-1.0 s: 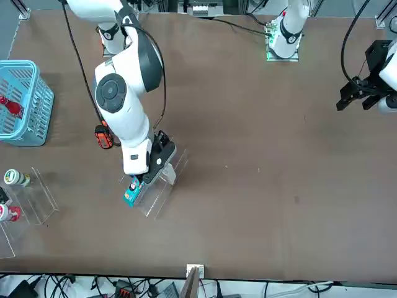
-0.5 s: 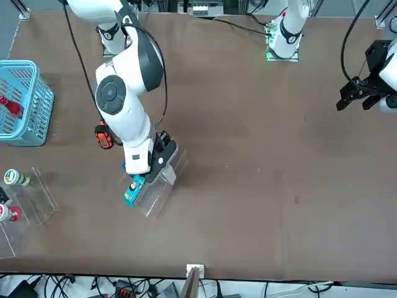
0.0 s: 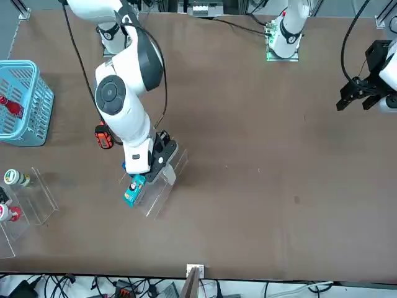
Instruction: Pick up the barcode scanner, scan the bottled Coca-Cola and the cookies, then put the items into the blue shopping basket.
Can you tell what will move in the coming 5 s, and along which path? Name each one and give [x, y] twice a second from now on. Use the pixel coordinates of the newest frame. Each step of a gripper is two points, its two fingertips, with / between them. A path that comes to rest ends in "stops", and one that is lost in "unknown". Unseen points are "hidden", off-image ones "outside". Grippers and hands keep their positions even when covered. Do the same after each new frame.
white cookie box: [163, 169] [152, 164] [141, 158] [87, 142] [40, 124] [17, 100] [5, 79] [7, 78] [10, 76] [11, 81] [11, 86]
left gripper: [167, 163]/[159, 174] [155, 157]/[147, 168] [142, 151]/[135, 162] [86, 132]/[78, 146] [34, 111]/[25, 128] [14, 96]/[4, 114] outside outside outside outside [14, 79]/[9, 92]

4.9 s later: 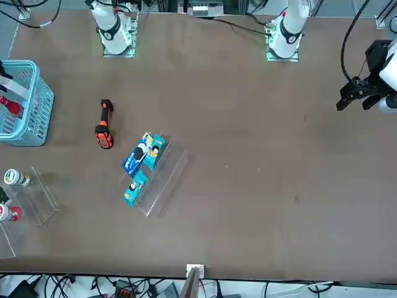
left gripper: [12, 78]/[7, 91] [19, 83]/[14, 96] [19, 80]/[11, 97] [11, 74]/[5, 94] [3, 70]/[0, 90] outside [4, 83]/[0, 102] [30, 79]/[5, 96] [43, 66]/[15, 74] [52, 65]/[24, 67] [56, 69]/[28, 70]

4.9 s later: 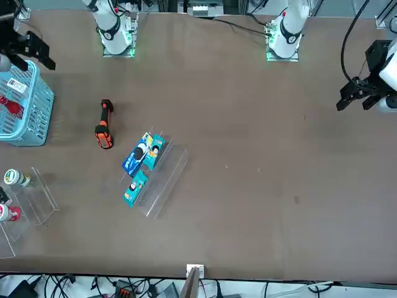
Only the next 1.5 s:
left gripper: [55, 68]/[27, 70] [60, 73]/[33, 73] [65, 77]/[39, 77] [68, 79]/[42, 79]

